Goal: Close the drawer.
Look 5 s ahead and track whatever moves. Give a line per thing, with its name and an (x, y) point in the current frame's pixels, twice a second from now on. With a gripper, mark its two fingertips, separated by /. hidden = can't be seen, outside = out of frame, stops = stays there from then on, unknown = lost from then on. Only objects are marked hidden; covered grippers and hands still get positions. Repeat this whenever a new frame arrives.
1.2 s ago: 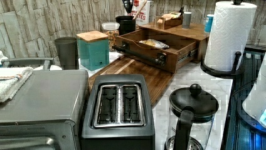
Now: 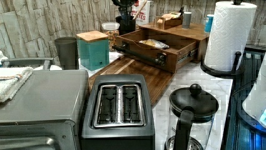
wooden drawer with black handle: (157, 49) (157, 49) (157, 49) (157, 49) (157, 49) (158, 49) (163, 46) (170, 43) (172, 42) (175, 41) (175, 41)
black robot gripper: (126, 19)/(129, 19) (124, 35)/(127, 36) (121, 52)/(124, 52) (121, 59)/(123, 60) (121, 61)/(123, 61) (126, 58)/(128, 59) (134, 55)/(137, 55) (144, 50)/(147, 51) (148, 48)/(151, 48) (153, 46)/(155, 46) (153, 46)/(156, 46)

